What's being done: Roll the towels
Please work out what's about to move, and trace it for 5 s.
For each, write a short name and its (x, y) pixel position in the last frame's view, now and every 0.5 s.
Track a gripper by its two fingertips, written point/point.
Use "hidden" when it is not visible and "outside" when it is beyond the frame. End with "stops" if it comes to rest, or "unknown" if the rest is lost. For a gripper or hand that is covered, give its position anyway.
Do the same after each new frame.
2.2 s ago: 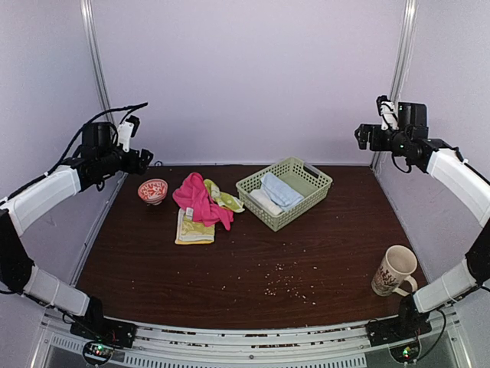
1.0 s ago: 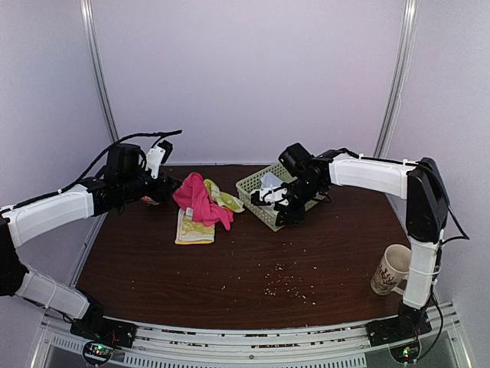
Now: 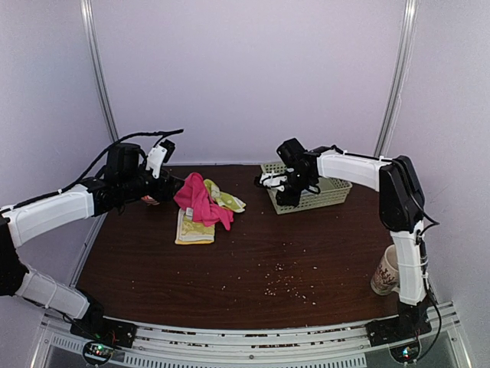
pink towel: (201, 202) (201, 202) (201, 202) (201, 202) (207, 203) (220, 188) (240, 191) (257, 236) (261, 259) (262, 265) (262, 265)
pale green plastic basket: (305, 186) (324, 181) (327, 180) stops
green and white patterned towel: (205, 212) (205, 212) (205, 212) (205, 212) (208, 213) (210, 211) (211, 208) (212, 207) (212, 207) (214, 202) (217, 194)
robot's left gripper: (168, 174)/(184, 183) (171, 176)/(186, 186) (175, 180)/(190, 187) (183, 194)/(197, 198) (200, 206)/(203, 206) (223, 149)/(224, 149) (224, 69)/(224, 69) (256, 165)/(256, 175) (209, 209)/(215, 212) (205, 225)/(208, 227) (205, 202)/(214, 206)
robot's right gripper: (281, 203)/(282, 197) (299, 191)/(302, 184) (285, 180)/(293, 164) (295, 204)/(302, 192) (304, 218)/(311, 204) (299, 219)/(305, 208) (321, 183)/(330, 175) (317, 179)/(326, 172) (296, 225)/(301, 212) (290, 250)/(296, 235) (290, 240)/(299, 227)

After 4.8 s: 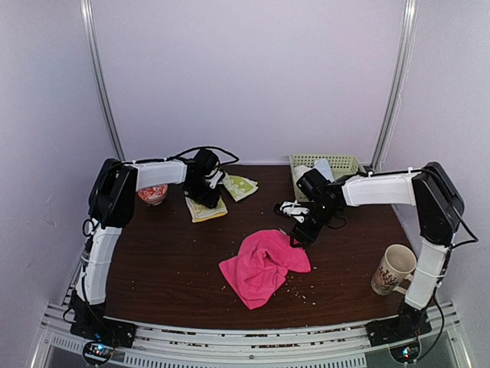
pink towel: (262, 265) (262, 265) (262, 265) (263, 262) (257, 255) (249, 243) (254, 191) (260, 246) (260, 253) stops
robot's left gripper: (209, 203)/(216, 206) (207, 214)/(214, 217) (229, 261)/(233, 263) (232, 254)/(232, 254) (228, 234)/(228, 234) (213, 221)/(213, 222) (187, 186)/(187, 186) (179, 224)/(186, 227) (175, 223)/(186, 227) (177, 239)/(189, 243) (180, 248)/(181, 248)
robot's right gripper: (292, 245)/(300, 231) (284, 237)/(292, 225) (289, 239)/(290, 237) (281, 235)/(285, 227) (276, 235)/(279, 229) (281, 223)/(281, 223) (313, 188)/(313, 187) (324, 252)/(323, 245) (318, 232)/(322, 227) (318, 259)/(320, 250) (319, 259)/(321, 250)

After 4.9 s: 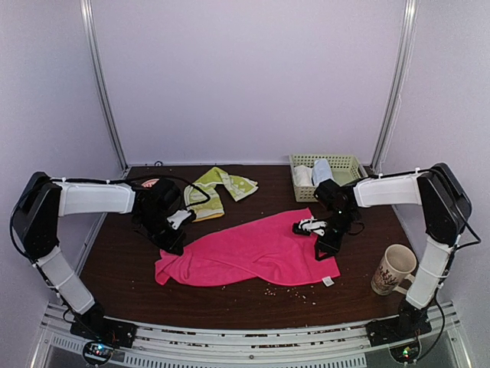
pink towel: (260, 254) (273, 236) (279, 255) (279, 256) (279, 256) (279, 256) (279, 256) (279, 256) (291, 232) (309, 207) (309, 207)
robot's left gripper: (181, 253)/(182, 253) (185, 184)/(185, 184) (171, 273)/(177, 276) (167, 206)/(192, 216) (162, 191)/(191, 195) (190, 213)/(205, 217) (196, 213)/(209, 217) (196, 217)/(209, 220) (185, 221)/(198, 223) (201, 237)/(208, 237) (247, 243)/(252, 244)
robot's right gripper: (318, 259)/(321, 251) (329, 252)/(333, 245) (348, 260)/(352, 252) (347, 230)/(362, 210) (340, 205)/(360, 189) (337, 216)/(355, 204) (335, 220)/(342, 216) (334, 218)/(336, 217) (340, 155)/(341, 155) (346, 143)/(346, 142) (346, 144)/(346, 144)

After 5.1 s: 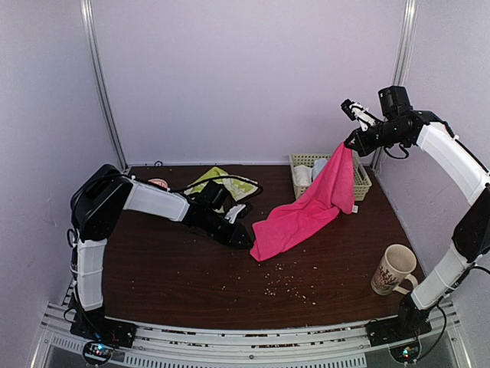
pink towel: (309, 207) (309, 207) (309, 211) (299, 192) (284, 240) (281, 243) (281, 243) (276, 224) (267, 191) (252, 175) (242, 189)
robot's left gripper: (247, 245)/(252, 246) (254, 245)/(256, 245) (257, 249)/(257, 250) (224, 177)/(224, 177) (212, 263)/(215, 267) (206, 254)/(214, 258) (209, 263)/(214, 265) (208, 256)/(208, 256) (169, 167)/(169, 167) (128, 142)/(128, 142) (97, 141)/(98, 141)
robot's right gripper: (346, 144)/(346, 144) (346, 145)/(346, 145) (345, 151)/(345, 151) (365, 138)/(365, 138) (360, 199)/(361, 199) (353, 205)/(353, 204) (352, 203)/(352, 203) (352, 201)/(352, 201) (365, 144)/(365, 144) (379, 128)/(379, 128) (387, 148)/(388, 148)

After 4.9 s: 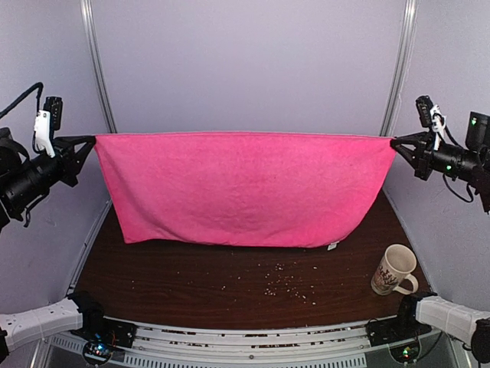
pink towel: (240, 186) (250, 208) (247, 175) (250, 222) (263, 255) (256, 221) (252, 179) (249, 235) (258, 272) (256, 262) (253, 258)
robot's left gripper: (96, 139)/(96, 139) (132, 167)/(133, 167) (131, 149)/(131, 149) (115, 172)/(115, 172) (163, 206)/(163, 206) (169, 186)/(169, 186) (129, 143)/(129, 143) (107, 169)/(107, 169) (161, 223)/(161, 223) (166, 221)/(167, 221) (158, 214)/(165, 214)
robot's right gripper: (390, 142)/(391, 142) (373, 158)/(373, 158) (373, 143)/(373, 143) (383, 174)/(383, 174) (356, 188)/(356, 188) (341, 179)/(341, 179) (370, 146)/(370, 146) (386, 188)/(386, 187) (351, 216)/(351, 216) (340, 203)/(340, 203) (332, 208)/(340, 204)

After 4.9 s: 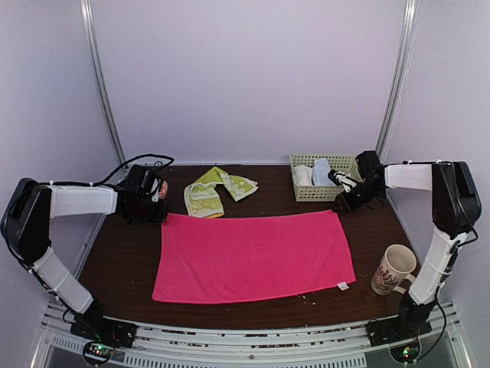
robot's left gripper: (161, 214)/(164, 214) (159, 214)/(166, 214) (173, 273)/(174, 273) (167, 286)/(167, 286) (150, 295)/(152, 295) (149, 235)/(166, 234) (148, 221)/(162, 218) stops
robot's right gripper: (333, 209)/(339, 205) (341, 204)/(347, 197) (340, 265)/(340, 258) (345, 278)/(344, 272) (345, 287)/(343, 279) (341, 235)/(344, 225) (336, 214)/(344, 209) (331, 212)/(337, 210) (331, 212)/(335, 211) (332, 213)/(335, 212) (334, 216)/(334, 216)

